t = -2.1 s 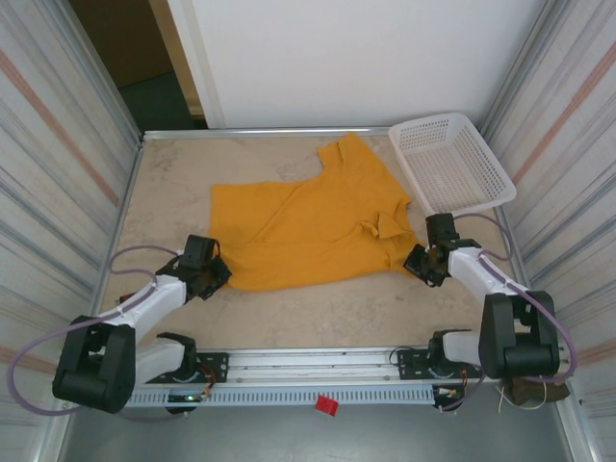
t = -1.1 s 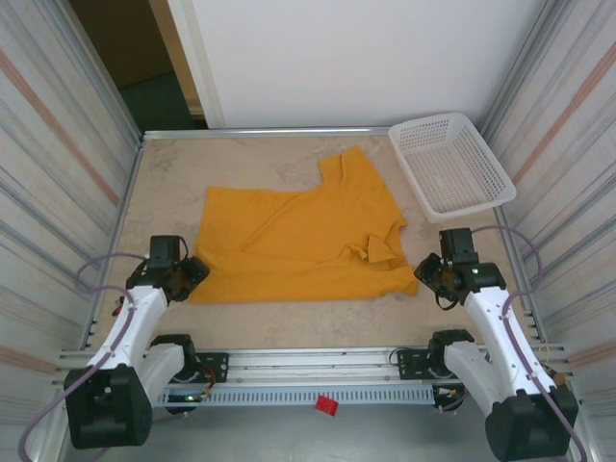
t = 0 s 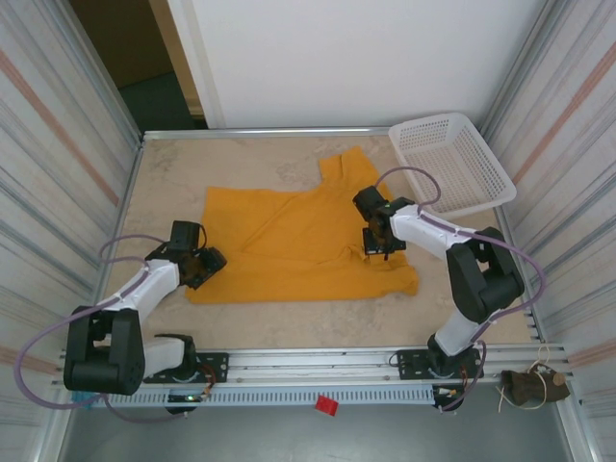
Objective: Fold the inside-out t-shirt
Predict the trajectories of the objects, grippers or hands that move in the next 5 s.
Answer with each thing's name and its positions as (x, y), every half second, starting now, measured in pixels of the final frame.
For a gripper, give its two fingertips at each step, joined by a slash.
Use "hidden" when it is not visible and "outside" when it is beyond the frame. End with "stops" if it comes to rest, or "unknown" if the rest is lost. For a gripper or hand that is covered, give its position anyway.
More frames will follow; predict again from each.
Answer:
robot's left gripper: (206, 275)/(220, 263) (205, 274)/(220, 262) (205, 273)/(220, 261) (205, 273)/(220, 261) (205, 273)/(220, 261) (205, 272)/(220, 260) (205, 269)/(220, 258) (204, 267)/(219, 255) (204, 267)/(219, 255) (193, 272)/(209, 257) (197, 286)/(212, 271)
robot's right gripper: (383, 247)/(383, 247) (374, 239)/(385, 238) (375, 262)/(385, 259) (383, 255)/(383, 255) (393, 230)/(399, 230) (369, 235)/(387, 236) (359, 258)/(372, 258) (358, 242)/(358, 242) (353, 217)/(371, 217) (392, 262)/(417, 269) (399, 282)/(422, 294)

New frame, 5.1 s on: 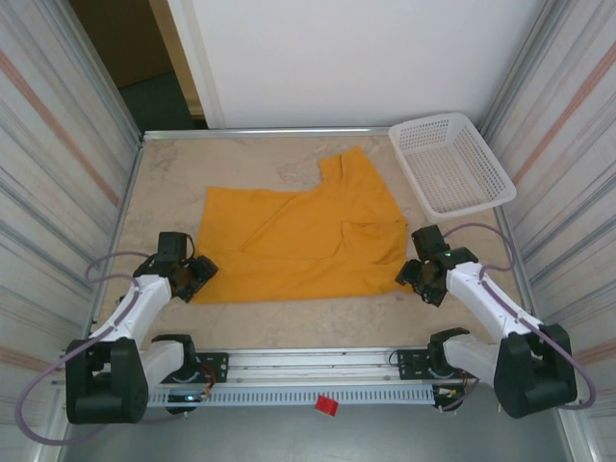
orange t-shirt: (310, 237) (310, 237) (310, 237) (310, 237) (310, 237) (310, 233) (309, 221) (305, 233) (304, 240) (305, 246) (305, 248)
robot's left gripper: (197, 287)/(212, 271) (191, 214)/(210, 200) (201, 188)/(220, 179) (205, 197)/(223, 188) (206, 197)/(220, 190) (217, 188)/(217, 188) (210, 175)/(210, 175) (196, 200)/(196, 200) (197, 210)/(197, 210) (200, 227)/(200, 227) (202, 243)/(202, 243)
robot's right gripper: (404, 281)/(426, 294) (381, 175)/(404, 184) (359, 143)/(380, 150) (349, 156)/(369, 163) (351, 154)/(358, 157) (356, 149)/(356, 149) (366, 129)/(366, 129) (379, 174)/(379, 174) (391, 190)/(391, 190) (388, 227)/(388, 227) (385, 232)/(399, 237)

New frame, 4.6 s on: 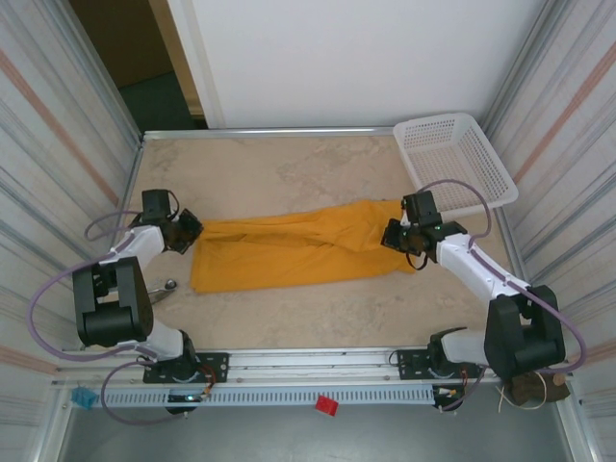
robot's left gripper: (200, 230)/(200, 230) (201, 242)/(201, 242) (201, 241)/(201, 241) (201, 209)/(201, 209) (201, 230)/(204, 226) (192, 222)/(202, 210) (197, 222)/(208, 210) (199, 222)/(211, 210) (200, 224)/(212, 212) (193, 224)/(208, 211) (205, 221)/(205, 220)
robot's right gripper: (387, 237)/(387, 237) (382, 226)/(399, 232) (384, 236)/(384, 236) (386, 236)/(386, 236) (384, 256)/(396, 259) (377, 232)/(391, 235) (363, 238)/(363, 238) (343, 244)/(347, 244) (350, 227)/(361, 227) (301, 221)/(314, 219) (302, 224)/(315, 222)

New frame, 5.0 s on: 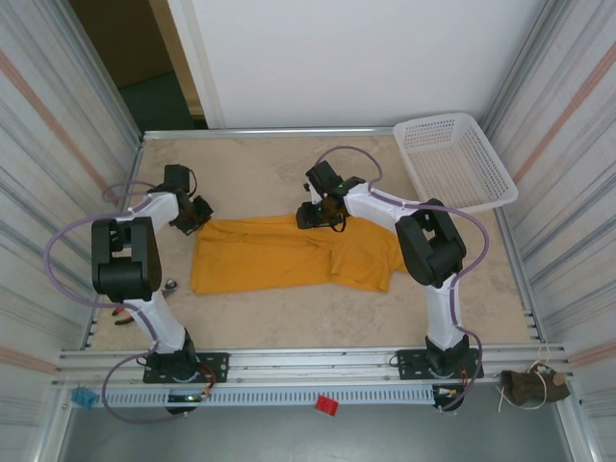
robot's left gripper: (204, 221)/(206, 220) (202, 212)/(202, 212) (192, 215)/(208, 206) (199, 218)/(216, 212) (206, 219)/(207, 219) (191, 246)/(206, 238) (222, 220)/(236, 213) (209, 244)/(223, 235) (210, 229)/(224, 221) (209, 221)/(223, 214) (207, 216)/(221, 208)
robot's right gripper: (302, 224)/(315, 222) (289, 229)/(303, 226) (296, 229)/(296, 229) (296, 229)/(296, 229) (296, 228)/(296, 228) (303, 235)/(303, 235) (316, 222)/(332, 221) (387, 227)/(414, 238) (372, 230)/(397, 238) stops

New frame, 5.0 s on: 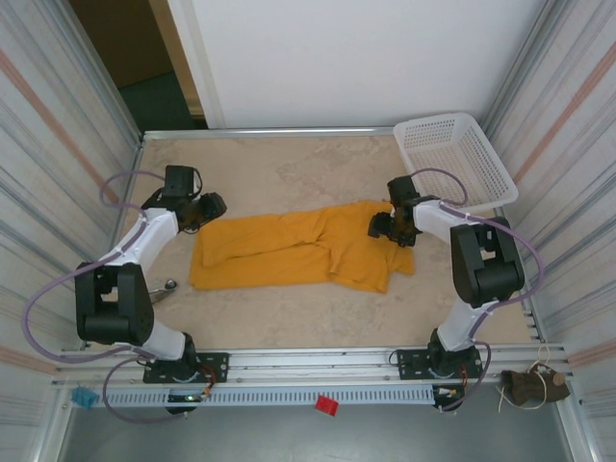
orange t-shirt: (307, 247) (312, 246) (316, 247) (304, 252) (283, 256) (269, 257) stops
robot's left gripper: (207, 216)/(221, 208) (216, 244)/(230, 236) (245, 244)/(260, 238) (223, 220)/(238, 211) (214, 210)/(228, 199) (200, 210)/(212, 198) (210, 216)/(223, 205) (209, 225)/(223, 213) (207, 212)/(221, 201) (228, 262)/(245, 253) (224, 291)/(227, 289)
robot's right gripper: (375, 233)/(397, 238) (384, 232)/(384, 232) (389, 220)/(390, 220) (330, 224)/(331, 224) (286, 231)/(286, 231) (219, 241)/(244, 241) (268, 222)/(292, 225) (259, 250)/(261, 251) (264, 269)/(285, 265) (314, 239)/(335, 241) (321, 230)/(321, 230)

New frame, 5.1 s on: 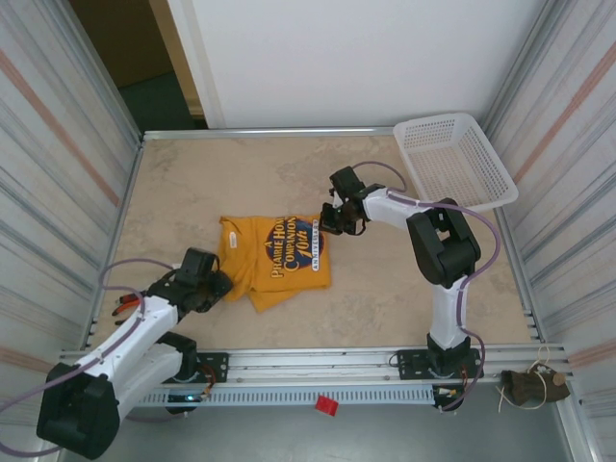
orange t-shirt: (274, 258) (282, 255) (303, 247) (307, 240) stops
robot's left gripper: (215, 294)/(226, 284) (245, 273)/(261, 263) (258, 230)/(273, 222) (268, 188)/(284, 183) (277, 265)/(292, 261) (283, 263)/(295, 258) (278, 266)/(292, 260) (265, 197)/(280, 192) (271, 199)/(287, 198) (275, 206)/(284, 206) (276, 194)/(277, 194)
robot's right gripper: (322, 229)/(322, 229) (330, 232)/(330, 232) (353, 269)/(353, 269) (352, 248)/(363, 251) (321, 197)/(324, 198) (306, 206)/(308, 206) (318, 197)/(322, 198) (319, 251)/(320, 252) (322, 258)/(322, 258) stops

